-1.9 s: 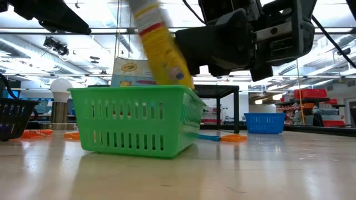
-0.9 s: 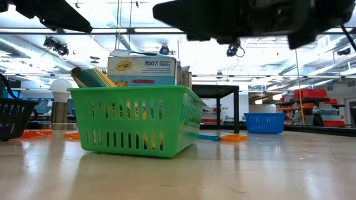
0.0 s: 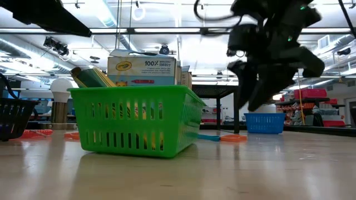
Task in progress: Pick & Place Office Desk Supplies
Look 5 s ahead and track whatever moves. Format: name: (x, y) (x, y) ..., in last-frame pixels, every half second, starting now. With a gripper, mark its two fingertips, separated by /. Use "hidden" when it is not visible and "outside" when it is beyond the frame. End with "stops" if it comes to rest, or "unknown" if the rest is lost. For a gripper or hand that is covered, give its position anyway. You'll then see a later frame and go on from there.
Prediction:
black mesh monitor stand: (166, 106) (166, 106) (166, 106) (166, 106) (166, 106) (166, 106) (166, 106) (164, 106) (168, 105) (172, 105) (178, 105)
robot's left gripper: (91, 35)/(89, 32) (106, 55)/(107, 56) (117, 52)/(119, 52) (130, 59)/(133, 61) (130, 64)/(132, 67) (123, 71)/(124, 74) (112, 73)/(114, 77) (111, 73)/(113, 76) (115, 68)/(116, 71) (149, 62)/(148, 62) (154, 96)/(150, 96)
robot's right gripper: (249, 109)/(237, 107) (243, 109)/(233, 107) (247, 83)/(239, 85) (259, 64)/(251, 65) (249, 73)/(242, 74) (221, 85)/(214, 86) (195, 100)/(189, 99) (181, 108)/(175, 106) (184, 110)/(178, 108) (194, 67)/(187, 68) (216, 78)/(209, 75)

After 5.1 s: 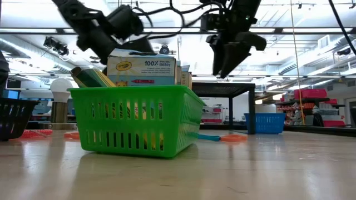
black mesh monitor stand: (181, 105) (188, 105) (184, 105) (190, 105) (190, 105) (190, 105) (190, 105) (188, 105) stops
robot's left gripper: (157, 99)/(153, 100) (160, 108)/(155, 112) (150, 113)/(145, 119) (155, 109)/(146, 112) (158, 122)/(149, 127) (162, 125)/(155, 132) (163, 130)/(156, 137) (159, 133)/(154, 138) (154, 138)/(152, 139) (149, 132)/(149, 132) (152, 113)/(152, 114)
robot's right gripper: (221, 78)/(214, 75) (231, 69)/(224, 66) (232, 61)/(227, 57) stops

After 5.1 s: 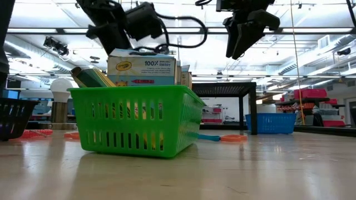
small elongated blue item: hidden hidden hidden hidden (17, 79) (1, 83) hidden hidden hidden hidden hidden
robot's left gripper: (153, 111)/(152, 111) (156, 90)/(155, 90) (133, 78)/(133, 78) (76, 75)/(76, 75) outside outside outside outside (93, 53)/(88, 53) (147, 66)/(145, 64) (158, 81)/(157, 81)
robot's right gripper: (234, 59)/(228, 57) (236, 57)/(229, 55) (240, 53)/(232, 53) (234, 50)/(227, 50) (230, 48)/(223, 48) (228, 47)/(221, 47) (229, 46)/(222, 47) (236, 51)/(226, 53) (249, 93)/(234, 92) (253, 103)/(236, 101) (257, 108)/(238, 107)

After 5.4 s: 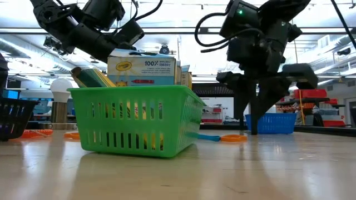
orange rubber band: (234, 138) (234, 138) (239, 130) (236, 132) (237, 135) (238, 137) (239, 139) (238, 139) (234, 133) (225, 101) (226, 80)
robot's right gripper: (253, 121)/(237, 119) (255, 143)/(237, 138) (246, 143)/(245, 143) (241, 129)/(241, 128) (250, 104)/(248, 104) (258, 120)/(239, 118) (266, 146)/(247, 142) (251, 144)/(250, 144) (243, 131)/(242, 131) (230, 93)/(230, 93) (214, 59)/(214, 59)

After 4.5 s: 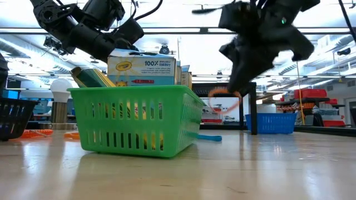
orange rubber band: (225, 101) (226, 80) (227, 59) (248, 80) (269, 100) (268, 107) hidden hidden hidden hidden hidden
robot's left gripper: (162, 78)/(161, 78) (162, 78)/(161, 77) (162, 77)/(162, 76) (163, 77)/(162, 76) (163, 77)/(162, 76) (163, 76)/(162, 75) (163, 76)/(162, 76) (162, 78)/(161, 78) (159, 83)/(158, 83) (127, 101)/(125, 101) (109, 125)/(105, 127)
robot's right gripper: (230, 93)/(230, 93) (214, 59)/(214, 59) (224, 52)/(224, 52) (248, 67)/(248, 67) (266, 90)/(266, 90) (265, 101)/(266, 101) (261, 100)/(265, 98) (262, 102)/(265, 101) (264, 99)/(263, 100) (265, 90)/(262, 91) (264, 84)/(260, 85)

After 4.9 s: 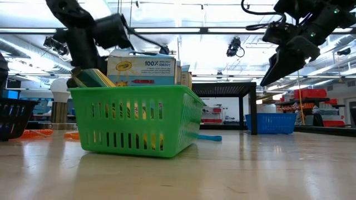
orange rubber band: hidden hidden hidden hidden hidden hidden (206, 31) (212, 28) (216, 26) (218, 28) (222, 32)
robot's left gripper: (112, 120)/(108, 122) (107, 133)/(103, 137) (111, 133)/(111, 133) (122, 126)/(122, 126) (151, 83)/(151, 83) (184, 24)/(184, 24) (198, 20)/(198, 20) (214, 12)/(214, 12) stops
robot's right gripper: (264, 85)/(261, 85) (264, 84)/(260, 85) (264, 84)/(260, 85) (260, 82)/(258, 83) (251, 60)/(245, 63) (235, 43)/(227, 45) (225, 31)/(217, 34) (220, 35)/(213, 38) (217, 33)/(214, 35) (215, 30)/(215, 30) (215, 30)/(215, 30)

